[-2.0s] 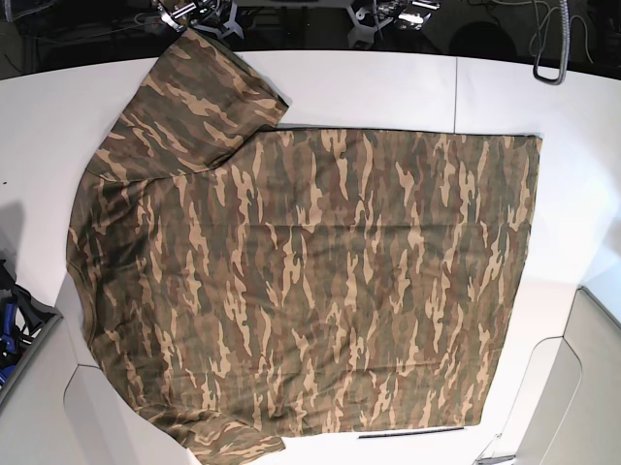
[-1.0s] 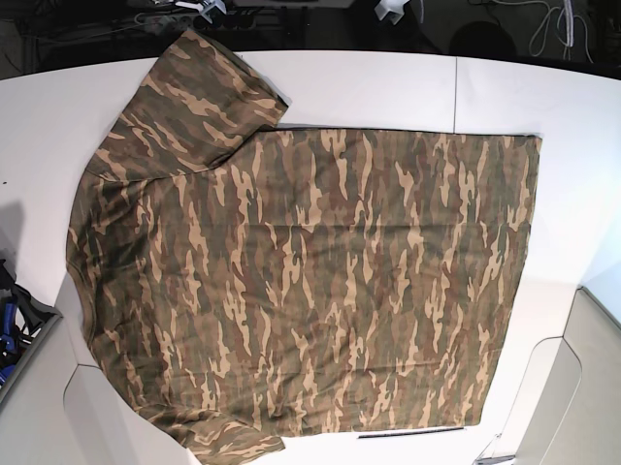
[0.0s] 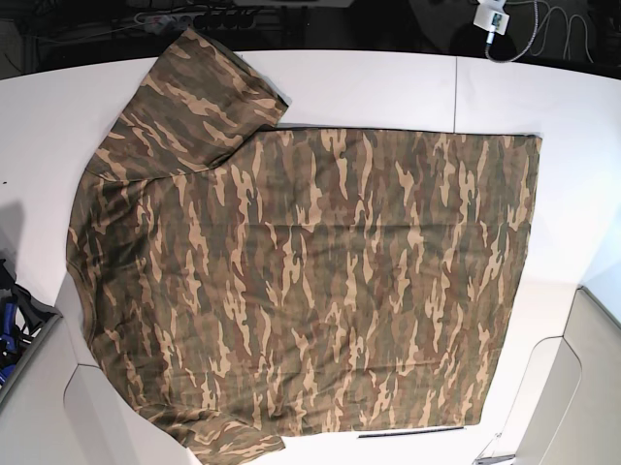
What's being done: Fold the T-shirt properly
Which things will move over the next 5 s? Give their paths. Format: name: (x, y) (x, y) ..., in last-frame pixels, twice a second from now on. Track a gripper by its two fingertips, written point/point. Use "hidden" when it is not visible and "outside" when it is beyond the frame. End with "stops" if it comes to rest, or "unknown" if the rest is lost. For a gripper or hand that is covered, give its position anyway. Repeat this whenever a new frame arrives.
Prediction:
robot's left gripper: (425, 2)/(424, 2) (489, 69)/(487, 69) (525, 111)/(501, 102) (532, 133)/(508, 123) (540, 140)/(510, 130) (561, 158)/(528, 152) (539, 169)/(510, 166) (560, 176)/(532, 173) (557, 170)/(530, 171) (520, 166)/(499, 166) (504, 165)/(502, 164)
robot's right gripper: outside (188, 19)/(188, 19) (110, 95)/(82, 108) (107, 96)/(80, 103) (148, 92)/(125, 95) (172, 101)/(148, 102) (177, 100)/(153, 101) (177, 99)/(153, 101) (177, 99)/(153, 101) (176, 100)/(157, 101) (174, 94)/(173, 94)

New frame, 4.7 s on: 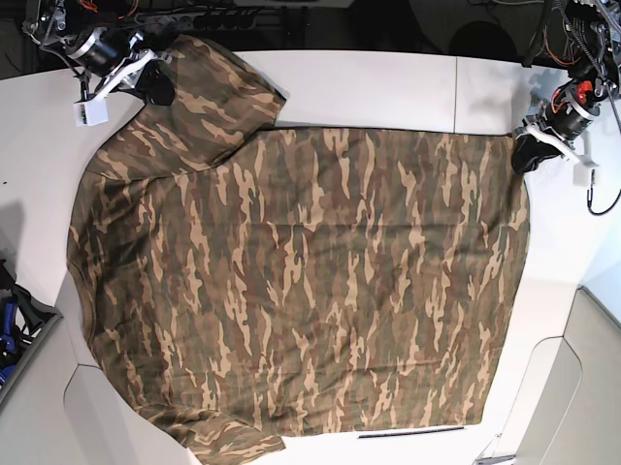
camouflage T-shirt: (293, 267) (294, 275) (294, 288) (292, 311) (290, 329) stops
robot's left gripper: (510, 164)/(506, 164) (517, 177)/(516, 176) (532, 213)/(530, 213) (514, 254)/(512, 254) (524, 281)/(522, 281) (520, 283)/(512, 284) (522, 271)/(501, 274) (547, 268)/(530, 276) (538, 242)/(521, 250) (515, 252)/(496, 259) (514, 254)/(494, 261)
robot's right gripper: (168, 98)/(167, 98) (160, 108)/(160, 109) (116, 183)/(115, 183) (123, 253)/(122, 253) (138, 324)/(138, 324) (146, 330)/(145, 330) (164, 308)/(136, 304) (91, 307)/(66, 296) (75, 238)/(54, 225) (87, 244)/(67, 231) (116, 259)/(97, 245)

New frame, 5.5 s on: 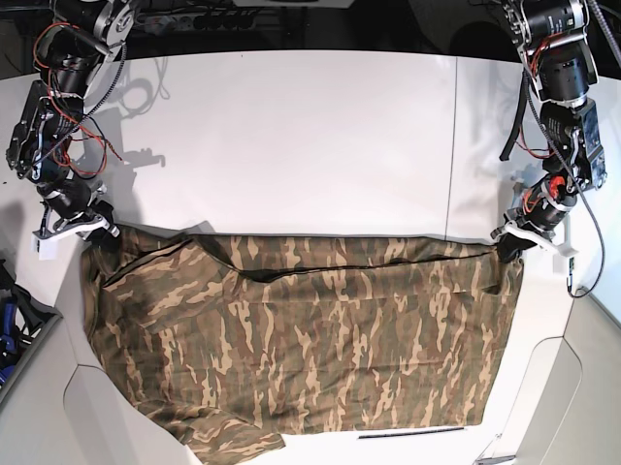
camouflage T-shirt: (288, 331) (296, 303) (306, 271) (315, 238) (300, 215) stops
robot's left gripper: (498, 261)/(496, 261) (504, 259)/(502, 259) (537, 203)/(535, 203) (551, 156)/(549, 156) (539, 143)/(536, 143) (543, 142)/(530, 139) (548, 146)/(530, 143) (604, 190)/(587, 192) (590, 225)/(563, 225) (568, 271)/(544, 276) (533, 289)/(512, 298)
robot's right gripper: (114, 249)/(113, 248) (107, 222)/(105, 222) (108, 172)/(106, 171) (104, 132)/(102, 131) (83, 104)/(81, 104) (86, 105)/(78, 103) (62, 128)/(47, 122) (21, 195)/(5, 188) (34, 249)/(20, 240) (65, 281)/(48, 270) (71, 276)/(54, 263)

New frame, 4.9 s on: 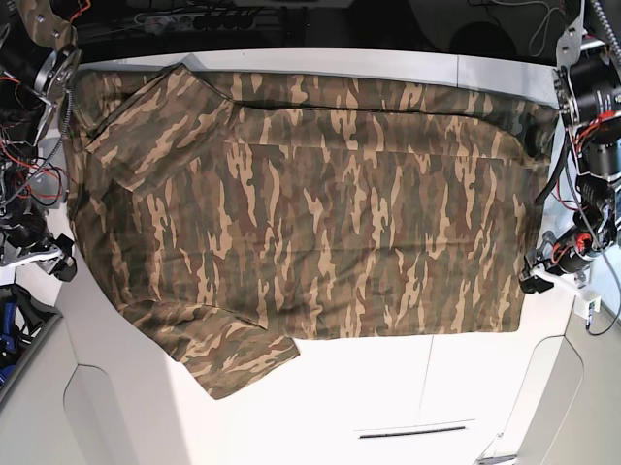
camouflage T-shirt: (298, 211) (298, 211) (298, 211) (298, 211) (298, 211) (300, 211) (296, 184) (294, 178) stops
robot's left gripper: (540, 285)/(519, 293) (515, 296)/(494, 305) (513, 297)/(492, 306) (507, 298)/(495, 303) (506, 309)/(505, 309) (516, 310)/(515, 310) (523, 266)/(521, 266) (512, 240)/(511, 240) (512, 240)/(511, 239) (512, 240)/(511, 239) (507, 239)/(505, 239)
robot's right gripper: (70, 277)/(52, 264) (95, 293)/(77, 279) (142, 300)/(122, 291) (138, 292)/(133, 290) (137, 285)/(136, 285) (134, 292)/(133, 292) (105, 249)/(104, 248) (116, 224)/(91, 222) (105, 271)/(80, 267) (137, 303)/(111, 297) (164, 291)/(150, 287)

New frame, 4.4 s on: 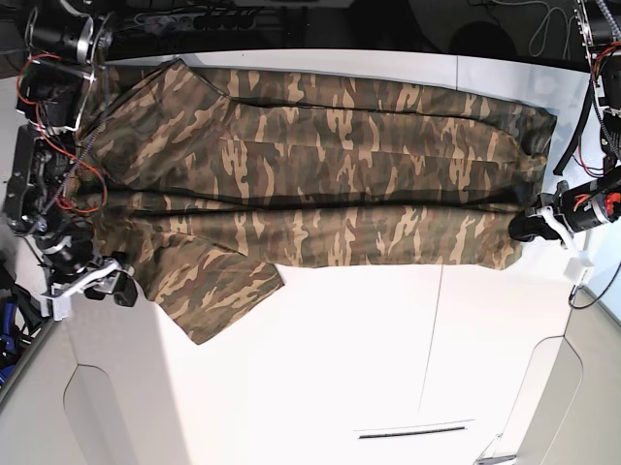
camouflage T-shirt: (294, 178) (294, 177) (295, 176) (295, 170) (296, 157) (295, 146) (294, 142) stops
robot's left gripper: (512, 240)/(511, 239) (511, 240)/(510, 239) (499, 235)/(498, 235) (515, 235)/(513, 235) (534, 219)/(533, 219) (526, 196)/(524, 195) (526, 170)/(519, 167) (576, 195)/(559, 191) (581, 192)/(561, 191) (557, 182)/(535, 179) (547, 160)/(524, 157)
robot's right gripper: (128, 303)/(102, 297) (162, 294)/(138, 287) (165, 279)/(165, 279) (146, 258)/(145, 258) (145, 217)/(144, 218) (125, 176)/(124, 176) (131, 144)/(115, 147) (125, 142)/(101, 145) (73, 171)/(72, 171) (84, 157)/(84, 157) (89, 151)/(88, 151)

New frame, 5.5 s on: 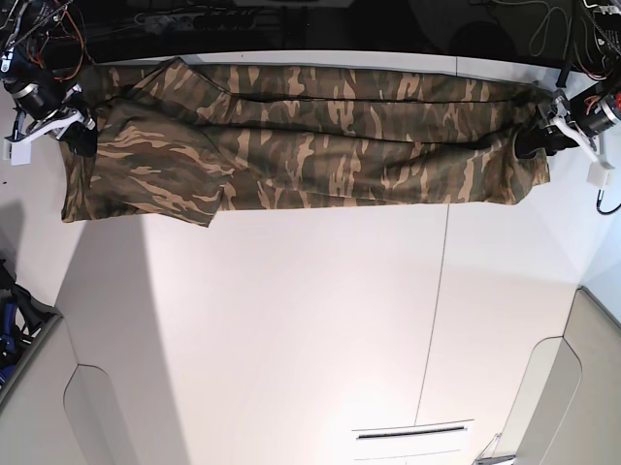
camouflage T-shirt: (292, 139) (307, 146) (322, 154) (330, 161) (298, 159) (279, 158) (274, 156) (273, 155) (273, 155) (273, 155) (281, 154)
robot's left gripper: (535, 155)/(514, 154) (512, 156)/(510, 156) (552, 210)/(549, 209) (563, 234)/(560, 233) (467, 227)/(463, 224) (419, 235)/(415, 233) (371, 206)/(354, 194) (331, 192)/(304, 166) (309, 195)/(281, 171) (327, 217)/(299, 190) (412, 246)/(380, 228)
robot's right gripper: (89, 154)/(89, 154) (94, 155)/(94, 155) (94, 175)/(94, 175) (95, 178)/(92, 177) (94, 180)/(92, 178) (94, 176)/(91, 175) (99, 170)/(81, 164) (115, 149)/(98, 144) (137, 146)/(115, 141) (165, 148)/(144, 143) (189, 140)/(185, 139)

